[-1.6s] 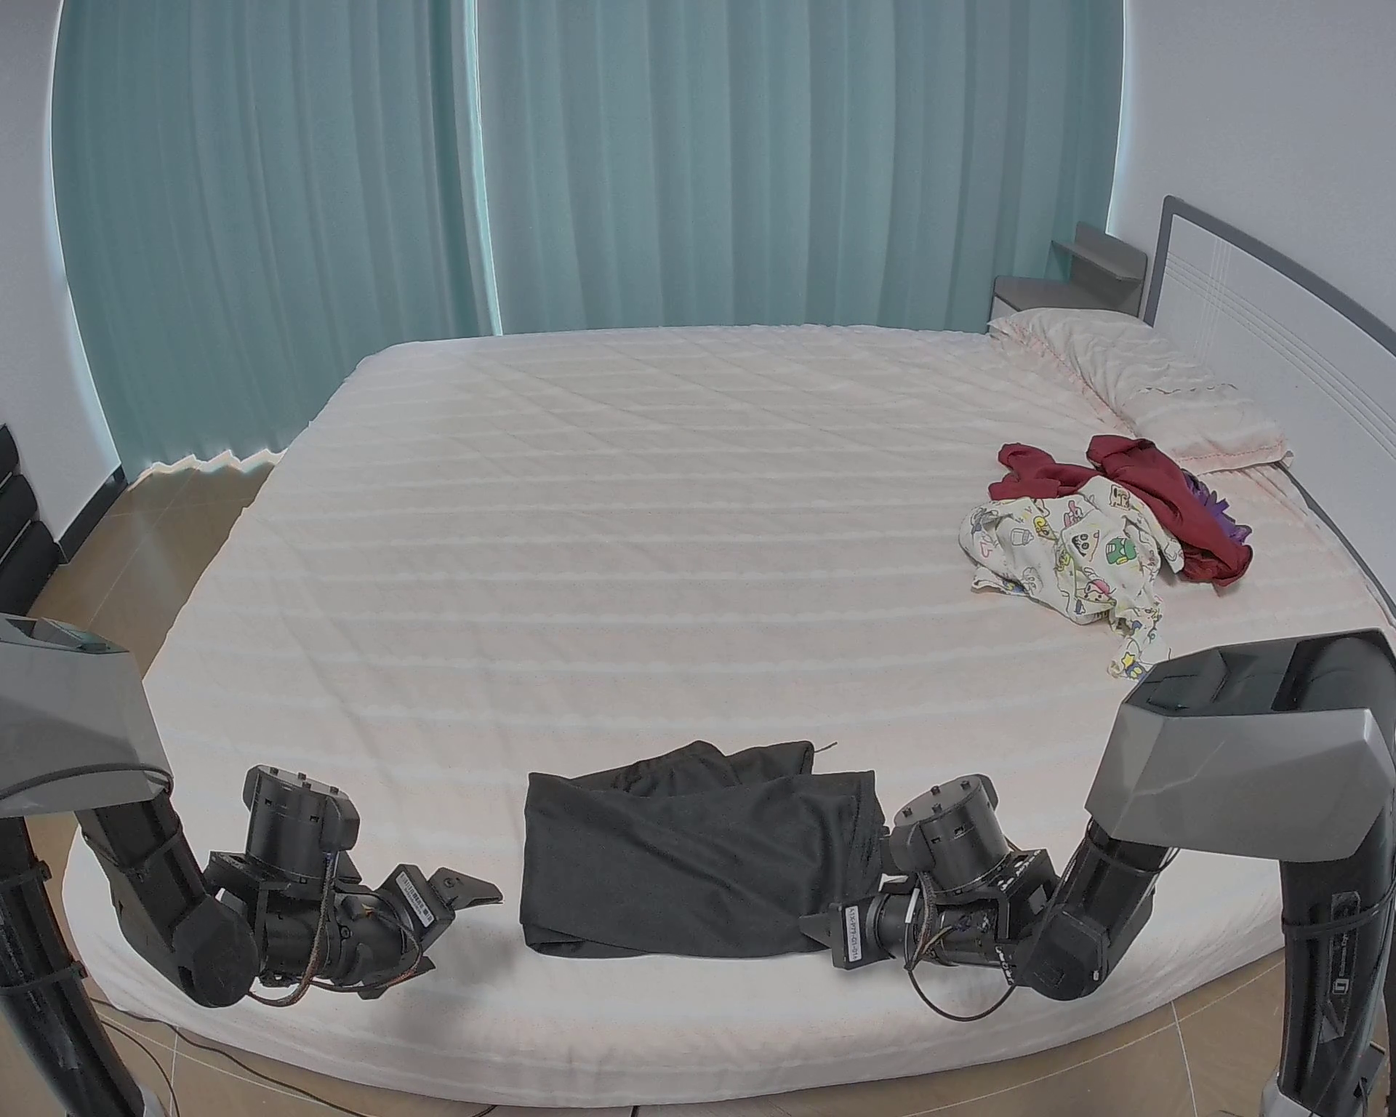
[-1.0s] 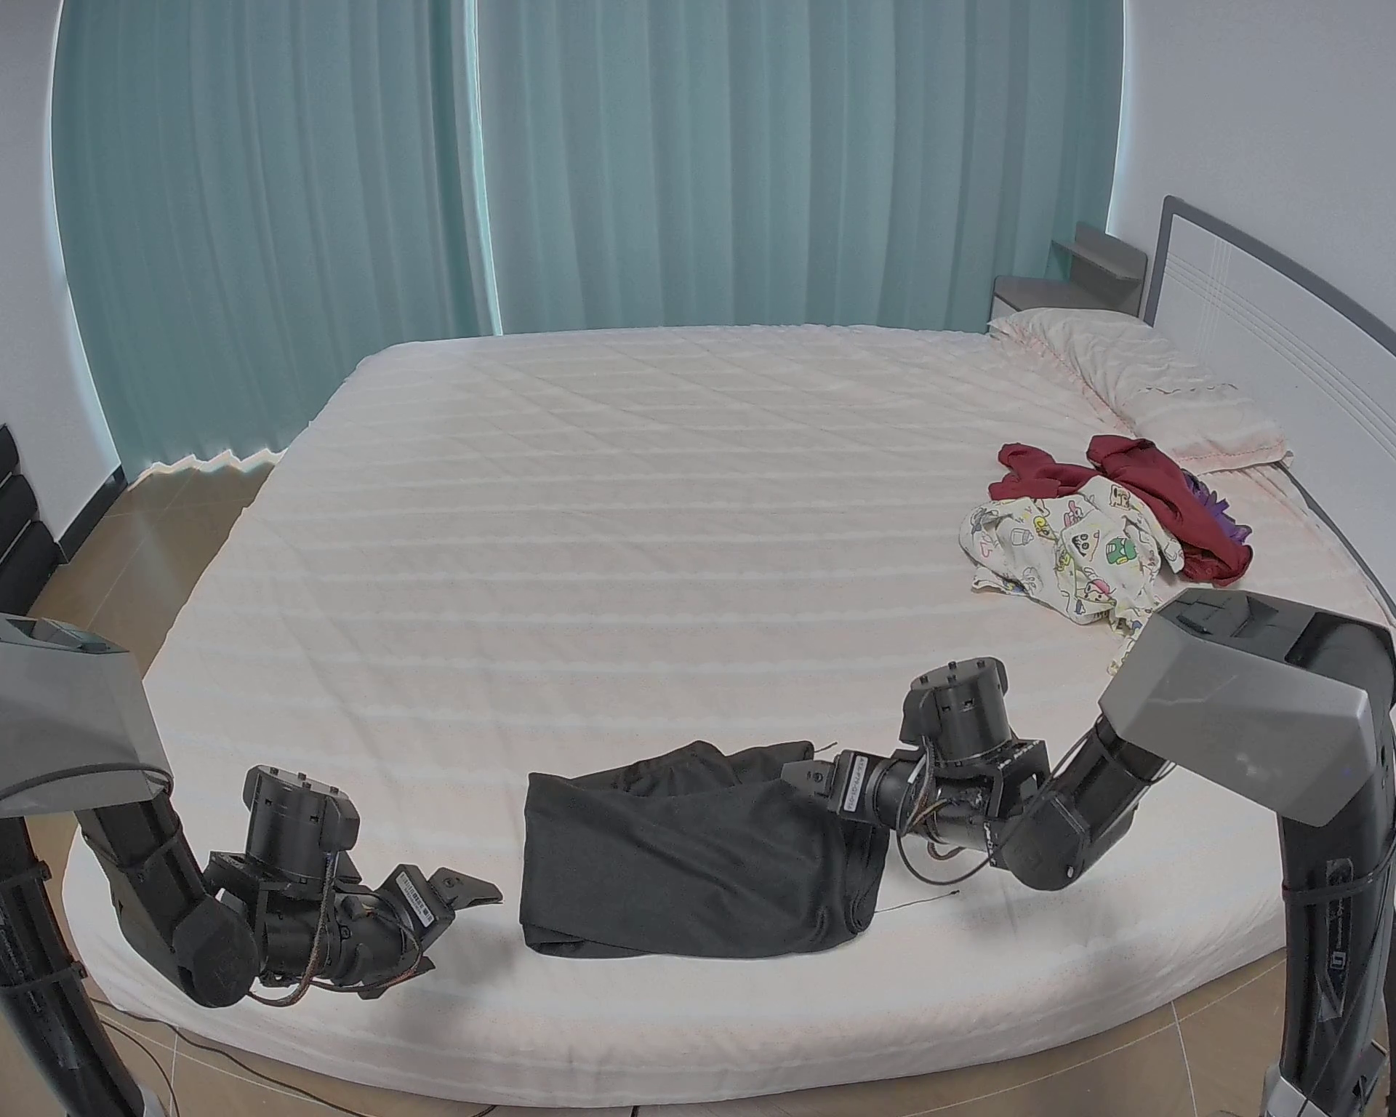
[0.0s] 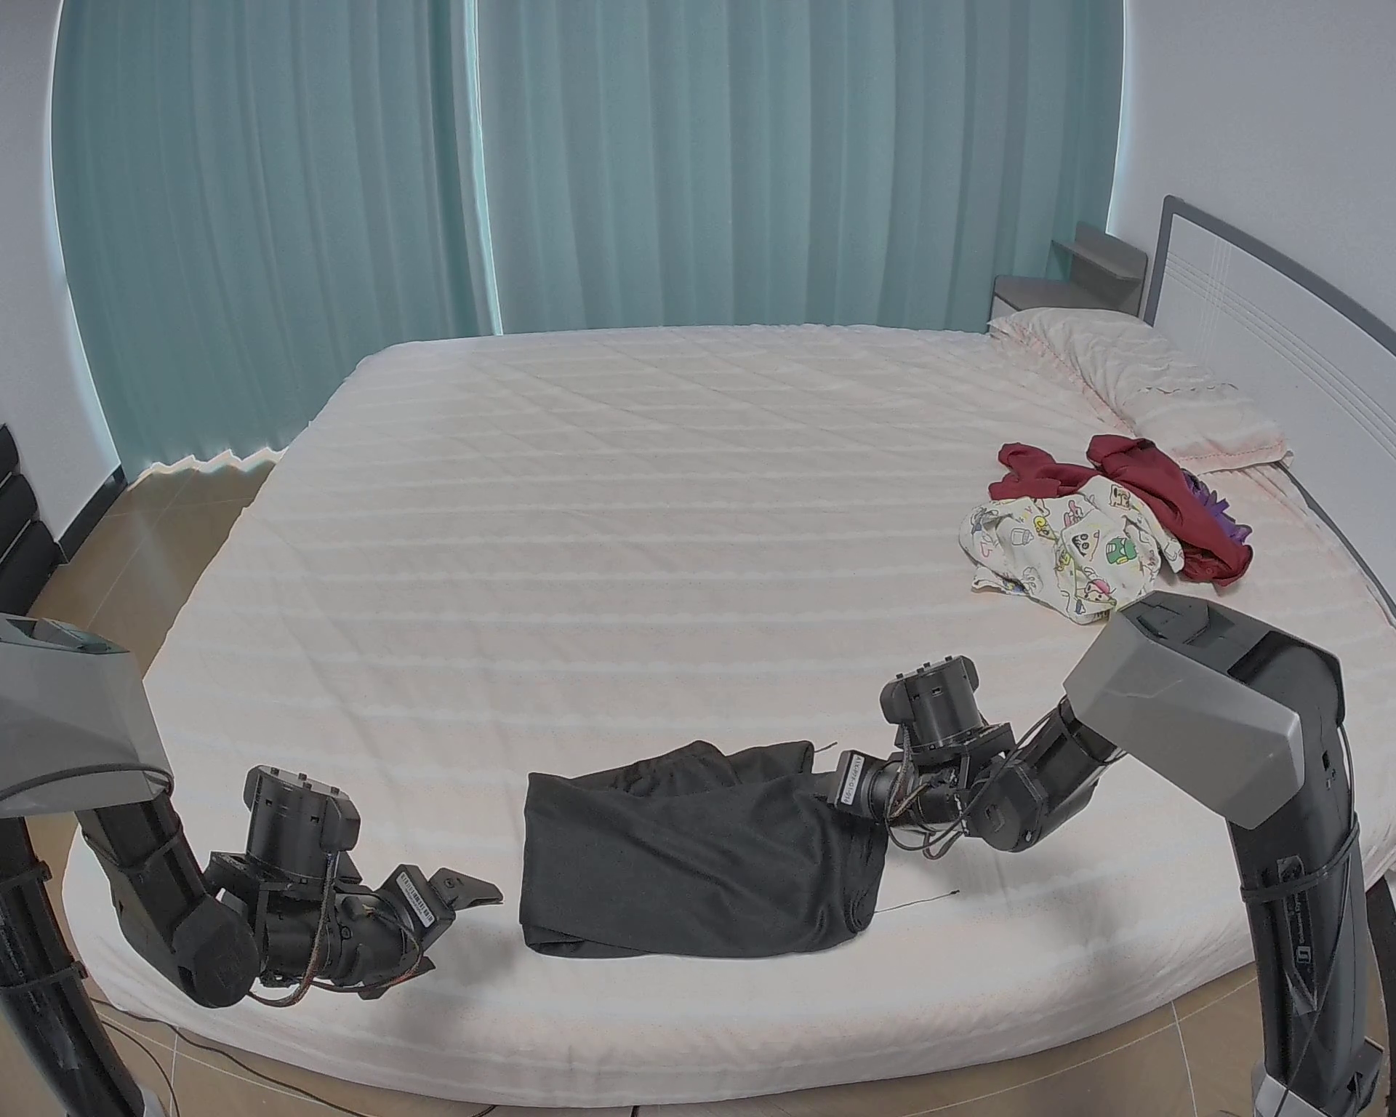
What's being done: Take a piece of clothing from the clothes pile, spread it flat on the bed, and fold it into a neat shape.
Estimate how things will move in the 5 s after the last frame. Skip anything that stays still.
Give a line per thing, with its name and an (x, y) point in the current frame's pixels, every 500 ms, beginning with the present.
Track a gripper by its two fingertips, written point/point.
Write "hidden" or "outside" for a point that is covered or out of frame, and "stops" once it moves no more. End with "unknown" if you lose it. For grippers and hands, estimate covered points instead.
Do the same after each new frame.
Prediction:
robot's left gripper: (431, 962)/(497, 896) (439, 897)/(505, 829) (494, 784)/(572, 736) (516, 791)/(595, 753) (540, 777)/(544, 775) (521, 770)/(525, 768) (484, 796)/(561, 758) (455, 832)/(527, 778) (450, 848)/(515, 779) stops
robot's right gripper: (821, 784)/(864, 798) (844, 760)/(848, 762) (845, 723)/(849, 725) (856, 729)/(860, 731) (853, 736)/(857, 738) (848, 735)/(852, 737) (816, 726)/(878, 752) (829, 802)/(903, 815) (804, 884)/(880, 878) (788, 878)/(866, 874) (820, 877)/(834, 876)

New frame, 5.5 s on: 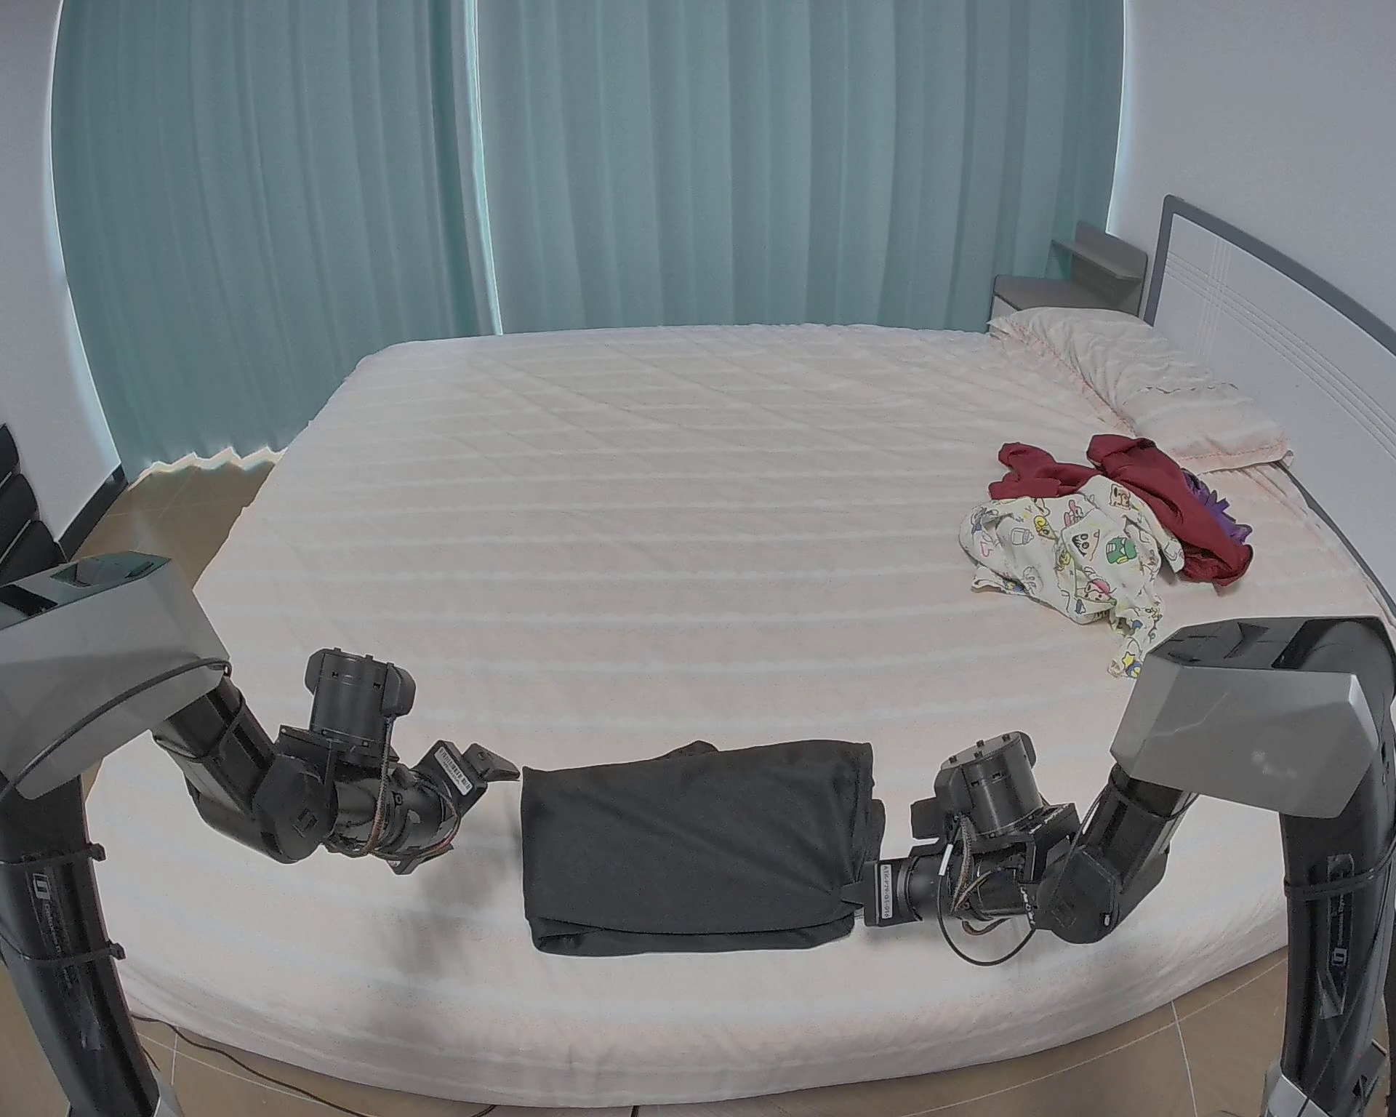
dark gray trousers: (700, 851) (704, 851) (705, 851) (705, 879) (705, 903) (705, 905) (705, 905) (705, 905) (705, 905) (705, 903) (689, 906)
robot's left gripper: (450, 843)/(514, 775) (453, 850)/(519, 784) (462, 854)/(527, 786) (459, 851)/(525, 783) (445, 870)/(520, 816) (488, 896)/(573, 855) (494, 900)/(585, 868) (508, 911)/(601, 885) (527, 912)/(613, 891) (563, 891)/(571, 888) (561, 885)/(569, 882)
robot's right gripper: (846, 888)/(851, 888) (829, 902)/(886, 892) (842, 868)/(925, 860) (855, 859)/(938, 853) (847, 859)/(932, 859) (830, 879)/(915, 878) (804, 885)/(889, 884) (783, 897)/(868, 895) (785, 901)/(853, 899) (816, 899)/(824, 899) (814, 891)/(821, 891)

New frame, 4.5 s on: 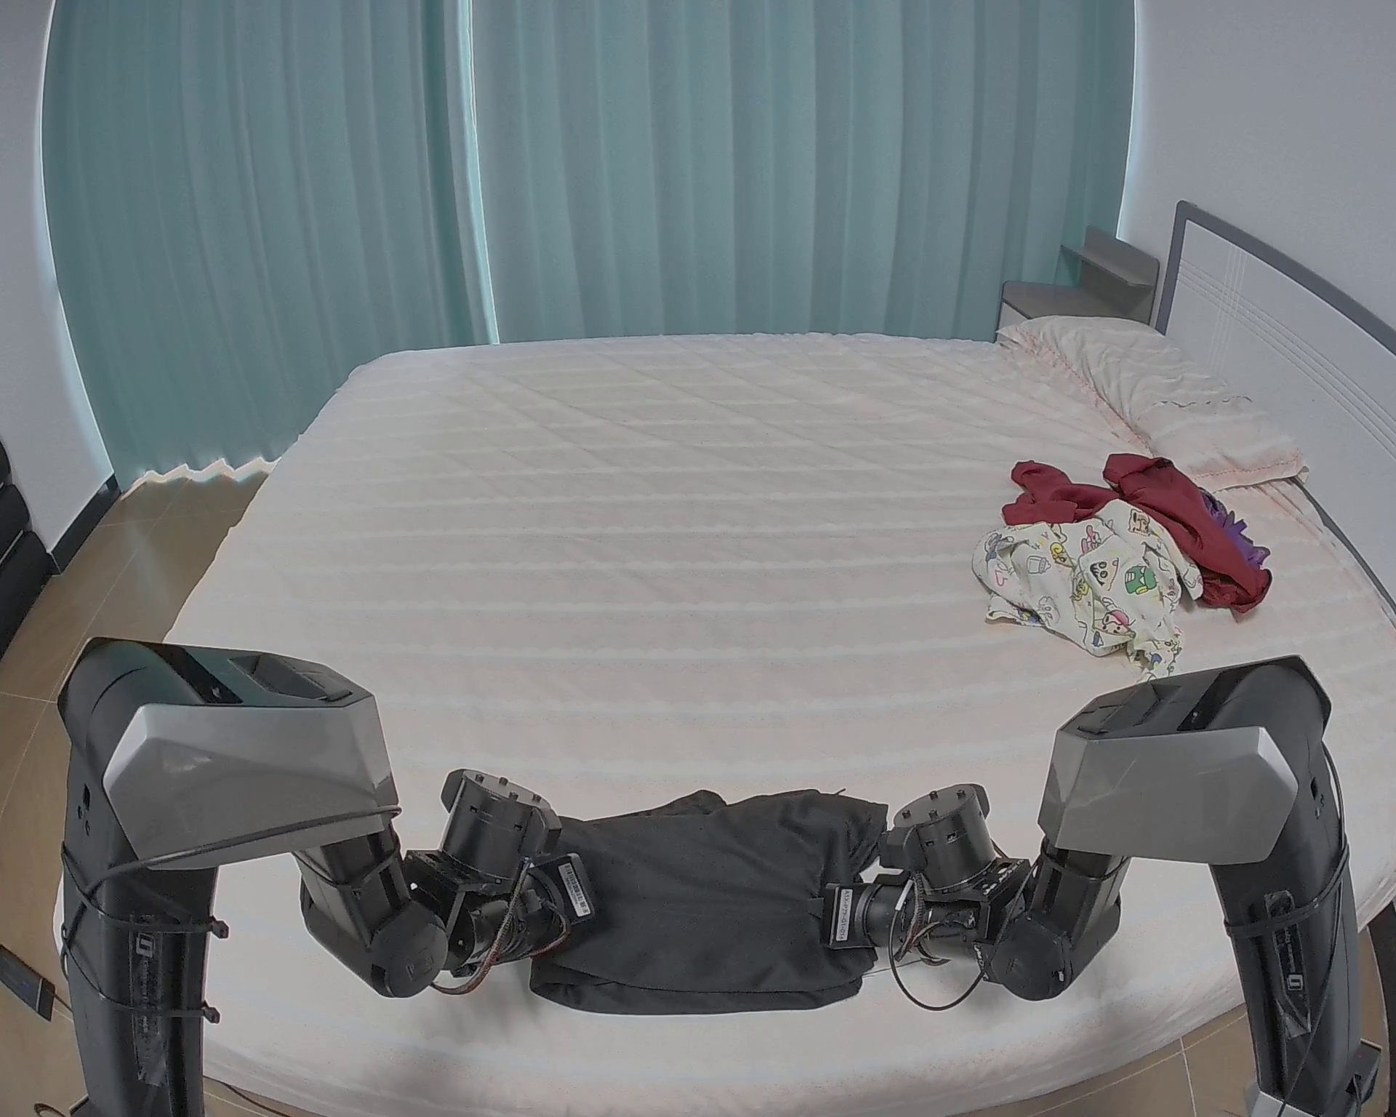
dark gray trousers: (705, 903) (689, 906) (673, 908) (657, 910) (652, 910) (653, 910) (656, 909) (649, 909) (626, 916) (611, 916) (610, 917)
robot's left gripper: (563, 891)/(571, 888) (561, 885)/(569, 882) (550, 879)/(557, 877) (499, 883)/(506, 881) (491, 895)/(499, 893) (492, 897)/(499, 894) (496, 889)/(504, 886) (499, 877)/(506, 875) (462, 888)/(470, 886) (447, 891)/(455, 889) (448, 892)/(455, 890)
robot's right gripper: (816, 899)/(824, 899) (814, 891)/(821, 891) (785, 893)/(843, 892) (748, 916)/(832, 910) (723, 928)/(810, 919) (751, 910)/(759, 909) (771, 883)/(779, 882) (786, 880)/(795, 880) (726, 906)/(811, 892) (685, 931)/(770, 913) (659, 957)/(746, 936)

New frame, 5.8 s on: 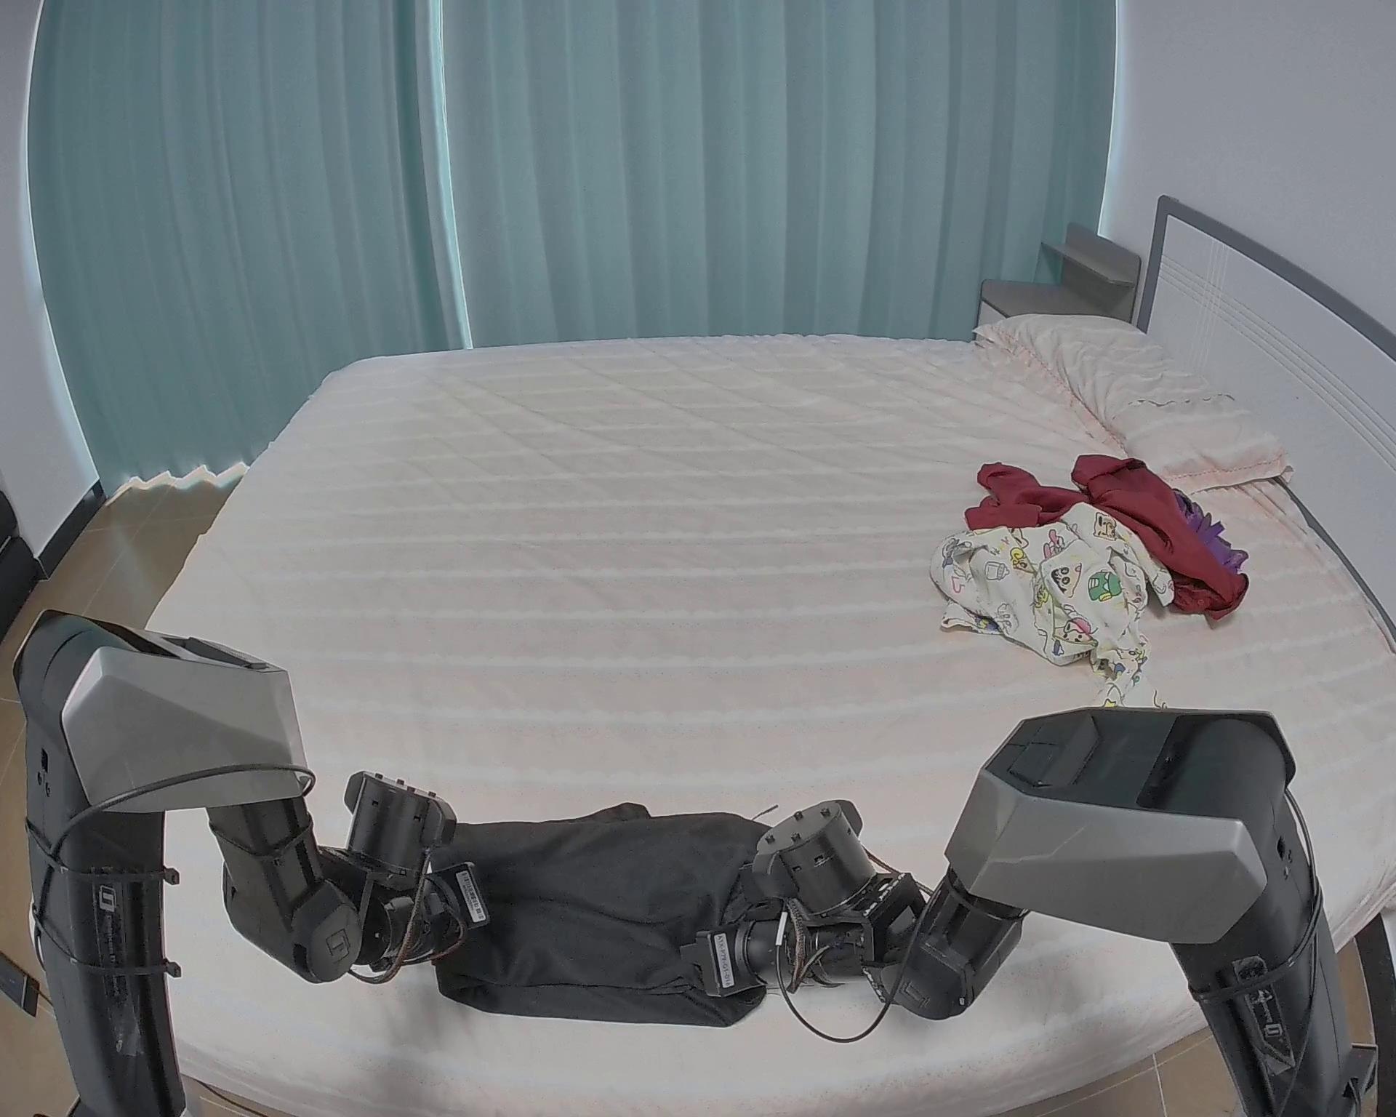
dark gray trousers: (606, 919) (616, 912) (632, 902) (642, 897) (656, 900) (673, 904) (679, 908) (678, 923) (674, 938) stops
robot's left gripper: (453, 900)/(460, 898) (459, 893)/(467, 891) (484, 875)/(492, 872) (494, 863)/(502, 861) (506, 867)/(513, 864) (518, 875)/(526, 873) (524, 881)/(532, 878) (521, 896)/(529, 893) (458, 947)/(559, 935) (453, 923)/(548, 896) (492, 889)/(518, 878)
robot's right gripper: (686, 945)/(697, 943) (696, 911)/(705, 909) (734, 874)/(743, 871) (741, 867)/(750, 865) (756, 862)/(766, 859) (781, 853)/(790, 851) (788, 865)/(797, 862) (787, 878)/(796, 875) (779, 966)/(862, 933) (807, 890)/(897, 866) (779, 836)/(865, 842)

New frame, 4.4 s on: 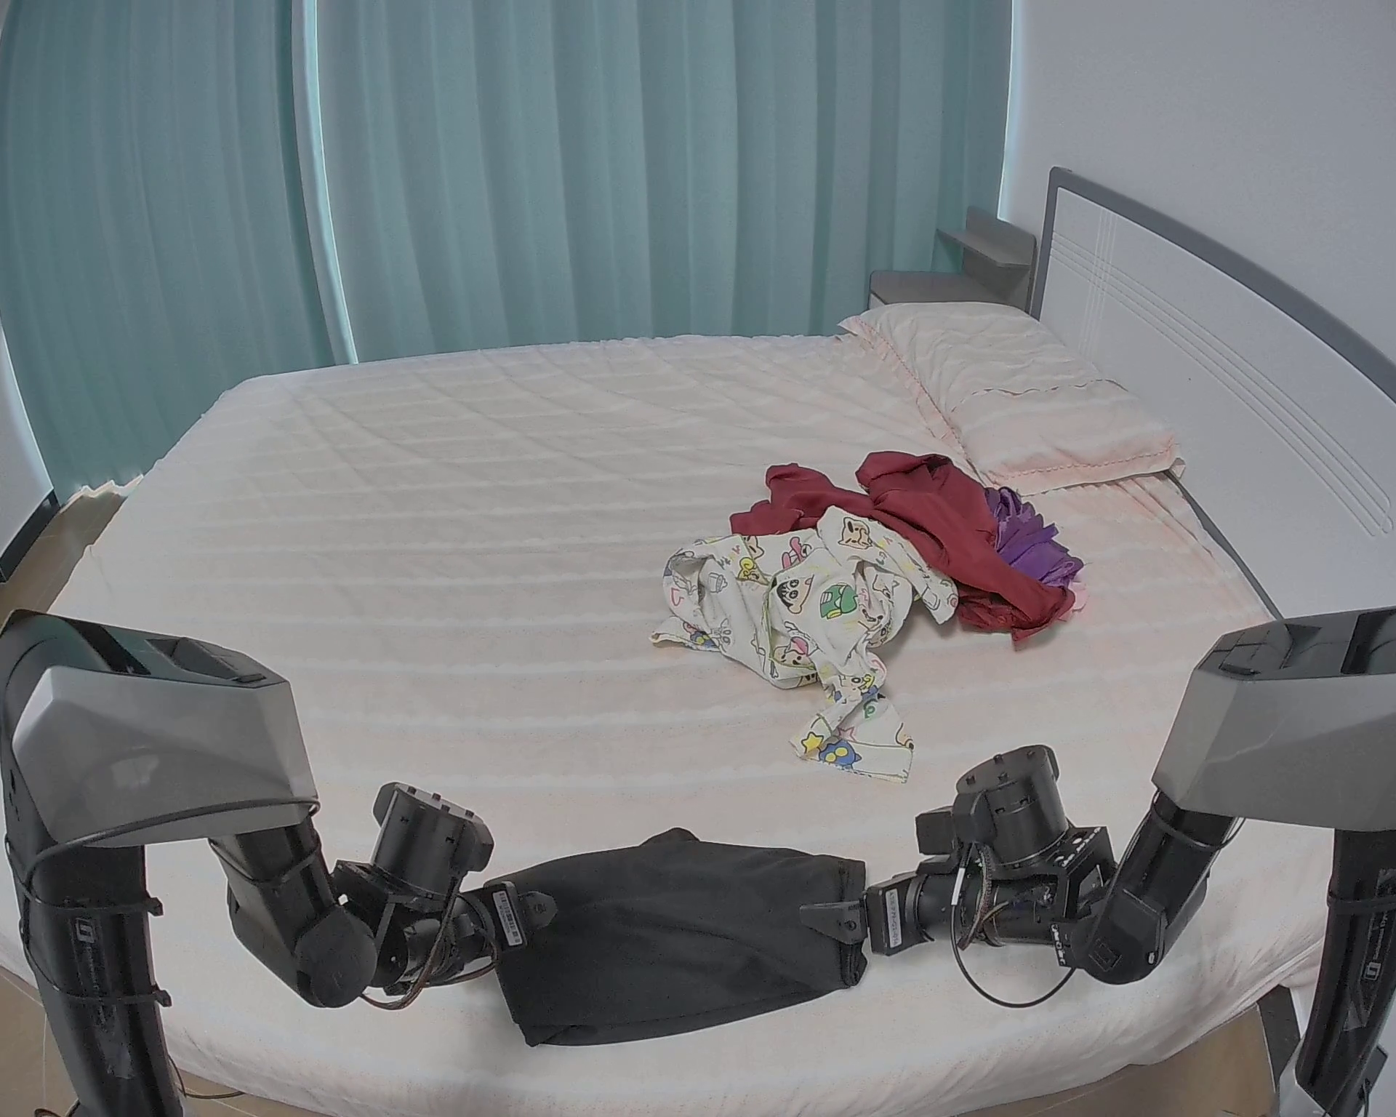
dark gray trousers: (674, 936) (674, 934) (674, 933) (676, 929) (685, 921) (685, 924) (682, 910) (678, 872) (678, 836) stops
robot's left gripper: (449, 929)/(546, 907) (478, 903)/(540, 880) (503, 855)/(508, 852) (502, 861)/(507, 859) (501, 849)/(506, 846) (493, 871)/(502, 868) (447, 876)/(534, 840) (439, 876)/(529, 843) (442, 862)/(531, 827) stops
robot's right gripper: (807, 908)/(896, 879) (781, 828)/(867, 833) (785, 847)/(869, 862) (809, 871)/(814, 872) (818, 807)/(824, 808) (813, 821)/(832, 824) (802, 850)/(890, 855) (800, 896)/(887, 883) (766, 889)/(853, 877) (810, 873)/(823, 872) (838, 905)/(842, 904)

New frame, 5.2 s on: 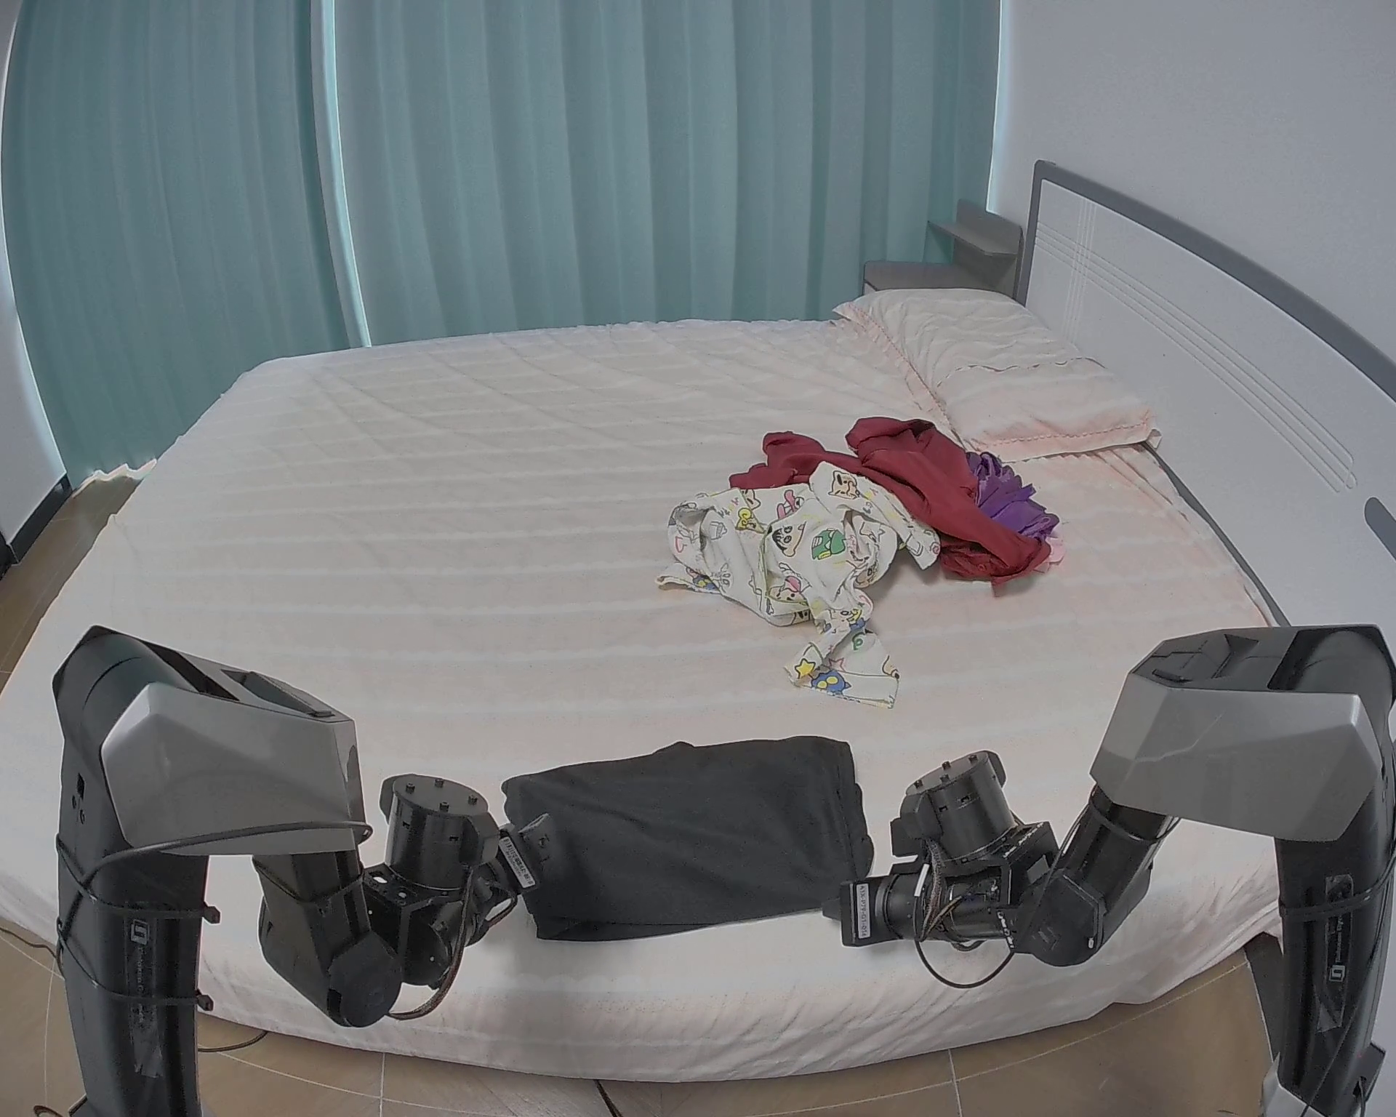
robot's left gripper: (453, 857)/(543, 822) (511, 819)/(593, 767) (521, 857)/(604, 816) (502, 821)/(583, 773) (375, 681)/(458, 624) (205, 620)/(281, 545) (60, 741)/(121, 674) outside/(34, 771) outside/(29, 847) (9, 910)/(96, 929) (60, 925)/(159, 979)
robot's right gripper: (829, 903)/(849, 900) (794, 898)/(884, 886) (804, 877)/(894, 868) (834, 835)/(923, 831) (1006, 703)/(1088, 717) (1230, 703)/(1286, 711) (1313, 883)/(1362, 868) (1329, 920)/(1384, 896) (1305, 952)/(1388, 874) (1317, 935)/(1389, 884) (1357, 902)/outside

